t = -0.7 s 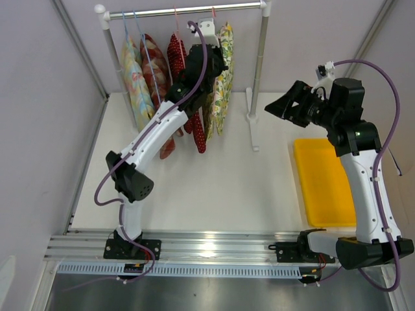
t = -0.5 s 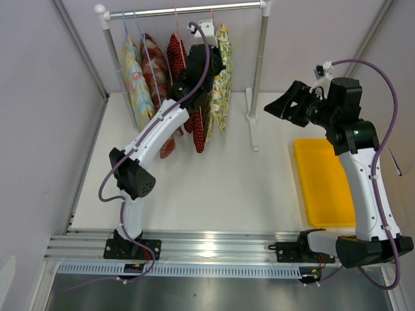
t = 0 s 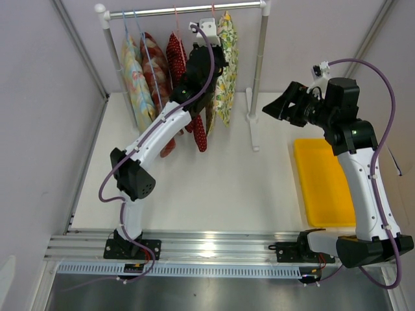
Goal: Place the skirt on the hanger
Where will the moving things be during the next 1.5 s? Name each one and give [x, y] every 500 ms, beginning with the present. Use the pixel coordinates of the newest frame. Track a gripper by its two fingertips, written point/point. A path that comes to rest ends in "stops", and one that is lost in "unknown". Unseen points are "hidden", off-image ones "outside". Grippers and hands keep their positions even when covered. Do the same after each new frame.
yellow floral skirt: [222, 72] [217, 66] [216, 69] [213, 83]
pink hanger: [217, 51] [212, 45] [211, 49] [210, 58]
robot's left gripper: [219, 42]/[219, 42] [213, 27]/[213, 27] [212, 38]/[212, 38] [205, 46]/[220, 45]

